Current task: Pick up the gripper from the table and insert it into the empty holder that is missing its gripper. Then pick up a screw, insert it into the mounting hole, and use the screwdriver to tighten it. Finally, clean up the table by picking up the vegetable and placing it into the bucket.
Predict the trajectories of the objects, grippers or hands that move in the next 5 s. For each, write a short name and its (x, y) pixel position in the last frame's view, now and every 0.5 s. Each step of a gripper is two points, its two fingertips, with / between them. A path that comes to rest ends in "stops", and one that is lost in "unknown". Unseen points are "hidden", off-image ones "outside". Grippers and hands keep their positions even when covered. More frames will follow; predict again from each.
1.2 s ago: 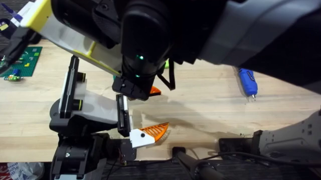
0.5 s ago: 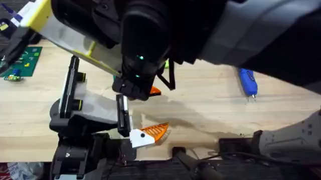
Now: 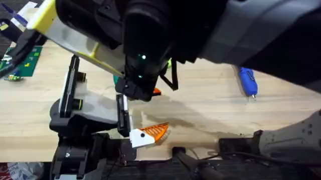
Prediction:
right gripper: (141, 89)/(142, 84) (144, 82)/(145, 78) (143, 87)/(144, 82) (141, 87)/(143, 82) (140, 87)/(142, 83) (140, 88)/(141, 84) (139, 89)/(141, 85) (139, 89)/(141, 85) (139, 92)/(143, 81) (138, 96)/(145, 76) (138, 95)/(145, 75)

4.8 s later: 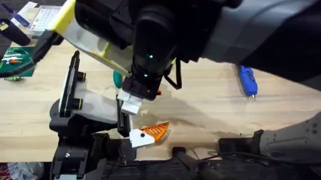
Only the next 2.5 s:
right gripper: (137, 97)/(146, 73) (138, 93)/(144, 78) (139, 91)/(143, 81) (140, 89)/(141, 84) (139, 90)/(140, 85) (137, 91)/(139, 87)

